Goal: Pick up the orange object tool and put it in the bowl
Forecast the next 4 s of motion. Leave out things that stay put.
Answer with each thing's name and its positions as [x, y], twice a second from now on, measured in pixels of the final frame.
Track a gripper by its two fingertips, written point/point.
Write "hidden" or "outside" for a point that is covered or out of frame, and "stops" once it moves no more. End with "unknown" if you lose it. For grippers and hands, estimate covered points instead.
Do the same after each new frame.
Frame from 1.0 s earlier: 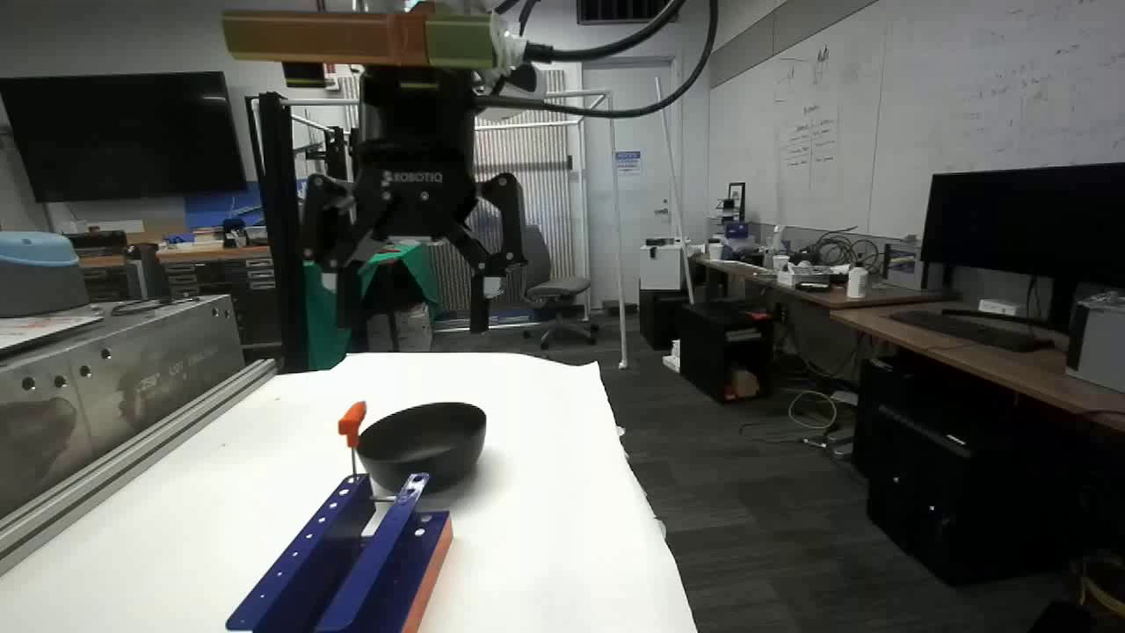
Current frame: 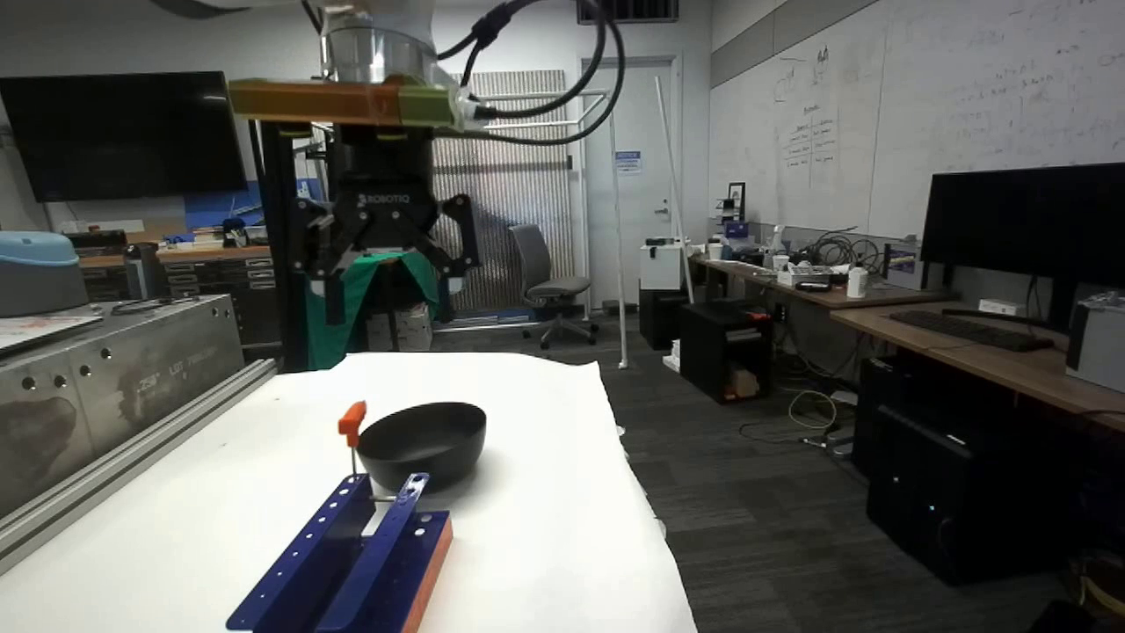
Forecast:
orange T-handle hex key: [353, 436] [353, 436] [353, 436] [353, 436] [355, 433] [375, 390] [398, 340] [409, 354] [417, 390]
gripper: [446, 325]/[343, 328] [391, 383]/[299, 388] [393, 409]/[307, 414] [386, 429]/[328, 433] [367, 432]/[348, 434] [373, 349]/[354, 351] [401, 298]/[384, 301] [429, 373]/[414, 374] [430, 393]/[415, 393]

